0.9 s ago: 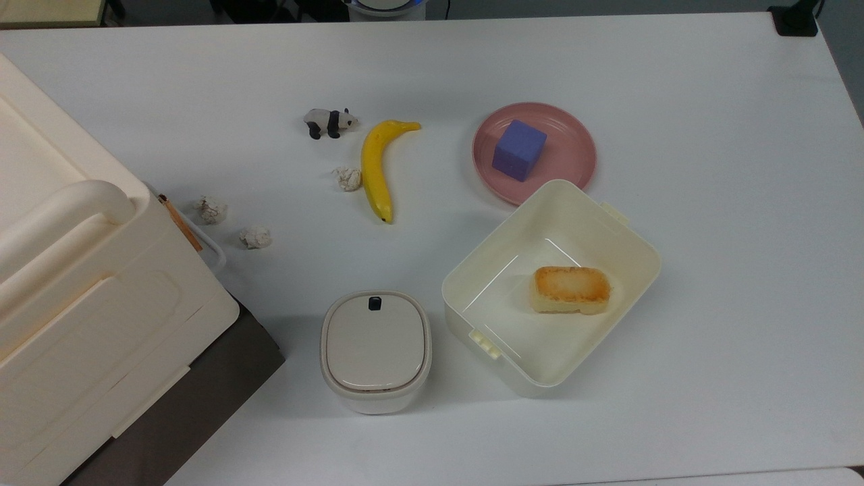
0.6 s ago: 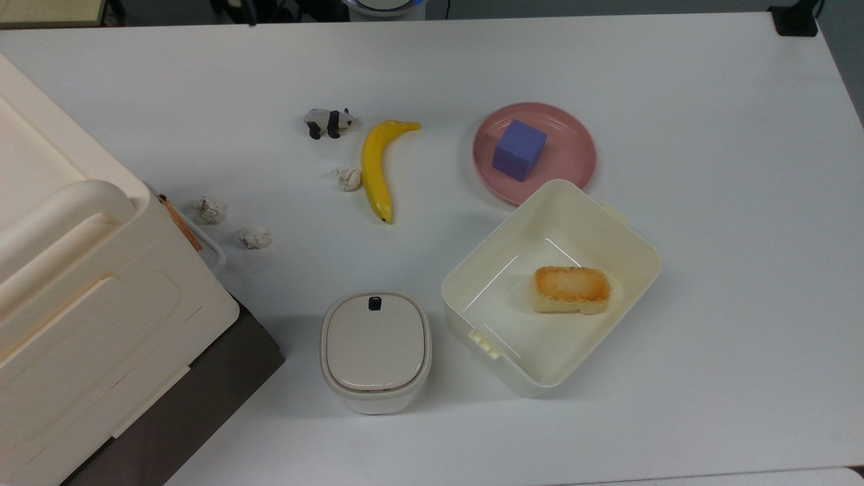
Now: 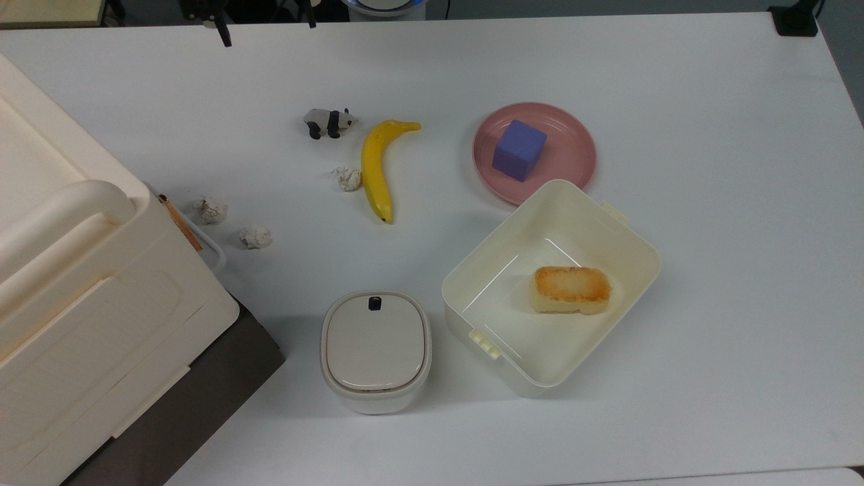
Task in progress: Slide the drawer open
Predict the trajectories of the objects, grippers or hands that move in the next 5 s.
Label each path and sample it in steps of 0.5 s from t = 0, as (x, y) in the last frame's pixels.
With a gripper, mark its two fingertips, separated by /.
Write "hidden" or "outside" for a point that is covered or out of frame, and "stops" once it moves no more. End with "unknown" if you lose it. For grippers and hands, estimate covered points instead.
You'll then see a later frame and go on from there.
wooden drawer with white handle: (97, 296) (97, 296) (97, 296) (97, 296) (97, 296) (97, 296) (97, 296) (113, 282) (140, 257) (161, 238) (177, 225)
gripper: (230, 42)/(307, 25) (201, 75)/(277, 53) (183, 119)/(257, 95) (180, 183)/(249, 159) (151, 197)/(222, 176) (161, 207)/(226, 184) (169, 212)/(233, 189) (194, 220)/(257, 197) (227, 188)/(288, 164) (245, 171)/(303, 145) (262, 151)/(322, 127)

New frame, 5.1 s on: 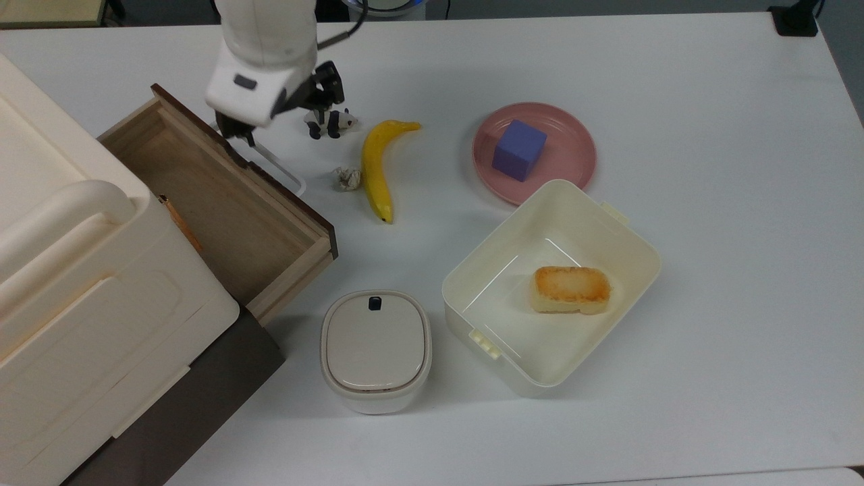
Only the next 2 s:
gripper: (254, 140)/(317, 120) (171, 48)/(250, 54) outside/(232, 3) outside/(275, 9) outside/(296, 14)

